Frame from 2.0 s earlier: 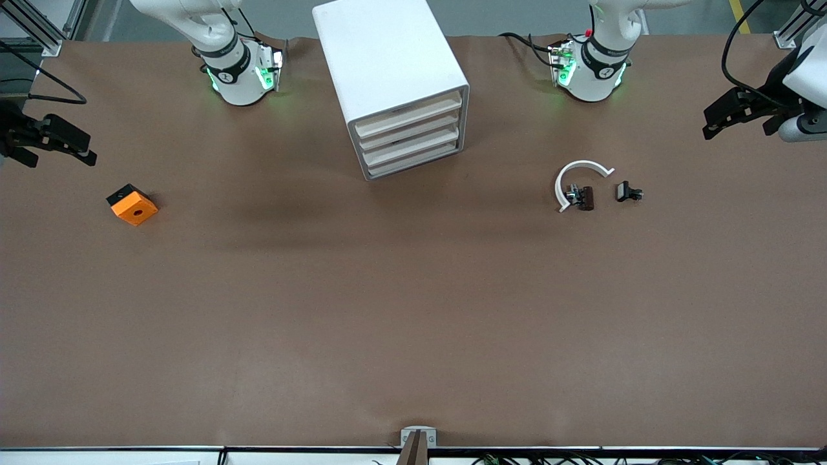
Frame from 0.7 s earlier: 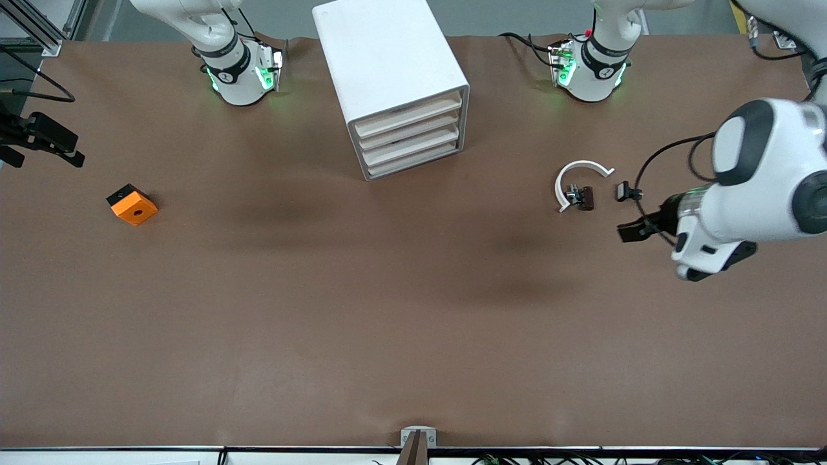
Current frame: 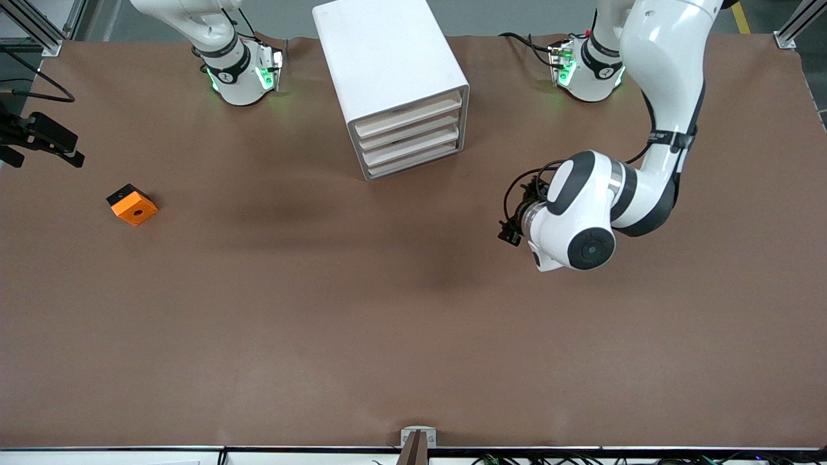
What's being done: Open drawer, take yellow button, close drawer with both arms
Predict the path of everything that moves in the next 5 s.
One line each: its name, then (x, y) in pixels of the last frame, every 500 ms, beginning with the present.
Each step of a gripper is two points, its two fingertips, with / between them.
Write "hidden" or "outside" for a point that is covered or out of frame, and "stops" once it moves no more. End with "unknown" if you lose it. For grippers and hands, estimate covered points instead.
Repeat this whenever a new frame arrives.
white drawer: (394, 71) (394, 71) (394, 71) (394, 71) (394, 71) (402, 91) (412, 117) (421, 142) stops
robot's left gripper: (503, 220)/(522, 187) (451, 179)/(455, 145) (426, 145)/(423, 123) (425, 131)/(421, 112) (415, 109)/(414, 103) (428, 134)/(427, 132) (442, 161)/(442, 158) (473, 207)/(468, 185) (545, 252)/(545, 217) (601, 265)/(612, 225) (619, 261)/(654, 232)
robot's right gripper: (25, 164)/(80, 164) (25, 164)/(80, 164) (25, 164)/(80, 164) (22, 164)/(78, 164) (20, 166)/(77, 165) (61, 189)/(116, 185) (135, 228)/(186, 224) (204, 204)/(250, 214) (301, 151)/(341, 171) (368, 129)/(402, 153) (393, 149)/(424, 174)

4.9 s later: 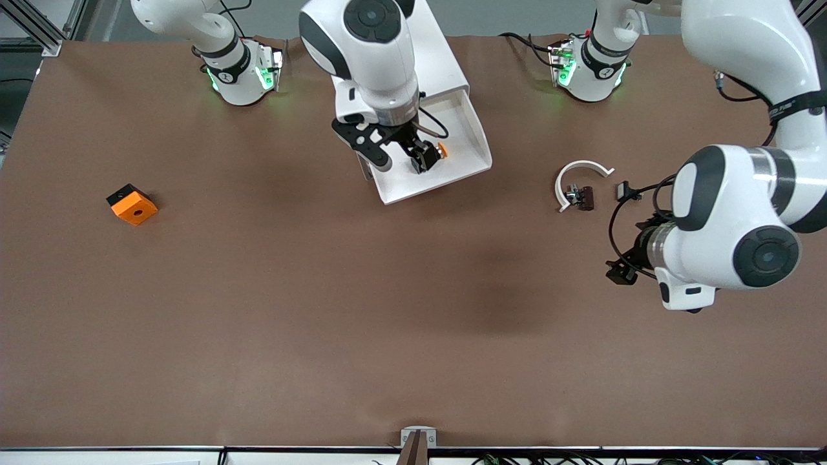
white drawer: (421, 142) (421, 142) (421, 142) (421, 142) (421, 142) (421, 142) (421, 142) (416, 127) (410, 112) (401, 88) (396, 75)
yellow-capped push button: (429, 158) (429, 158) (429, 158) (429, 158) (393, 157) (250, 178) (141, 232) (145, 250) (155, 264) (166, 263) (169, 262)
robot's left gripper: (612, 263)/(640, 229) (634, 251)/(677, 234) (645, 240)/(688, 227) (614, 249)/(656, 240) (585, 256)/(626, 249) (546, 247)/(586, 244) (472, 232)/(508, 227) (433, 199)/(469, 193) (412, 164)/(448, 158) (398, 135)/(433, 128) (407, 149)/(442, 140)
robot's right gripper: (390, 143)/(422, 168) (399, 155)/(429, 179) (409, 148)/(438, 169) (416, 156)/(429, 166) (392, 157)/(407, 168) (236, 178)/(257, 183) (129, 241)/(149, 239) (132, 266)/(150, 263) (145, 272)/(162, 270) (158, 269)/(174, 266) (155, 269)/(177, 266)

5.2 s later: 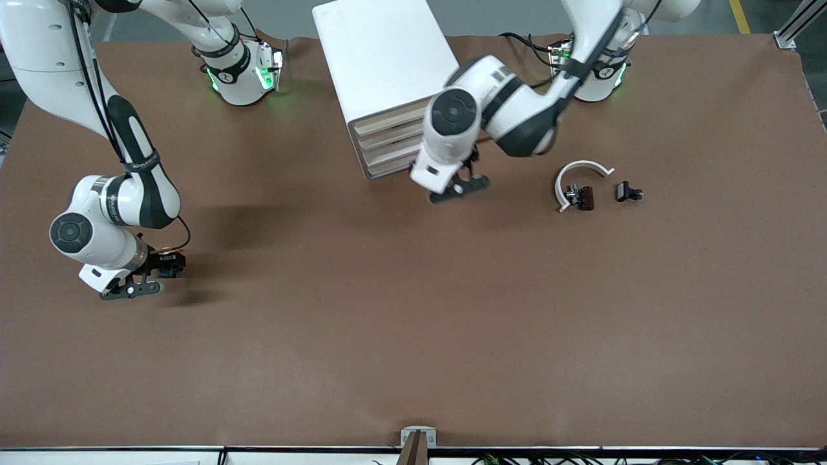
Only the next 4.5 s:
robot's left gripper: (424, 175)/(459, 164) (509, 248)/(545, 231) (592, 264)/(631, 245) (655, 214)/(703, 201) (705, 175)/(760, 166) (711, 152)/(766, 146) (703, 134)/(758, 129) (691, 135)/(746, 131) stops
robot's right gripper: (149, 271)/(178, 267) (120, 266)/(159, 260) (104, 245)/(148, 238) (94, 227)/(141, 225) (92, 219)/(141, 216) (87, 220)/(137, 217) (90, 220)/(140, 217) (87, 213)/(137, 210) (81, 170)/(132, 168) (74, 166)/(125, 161)

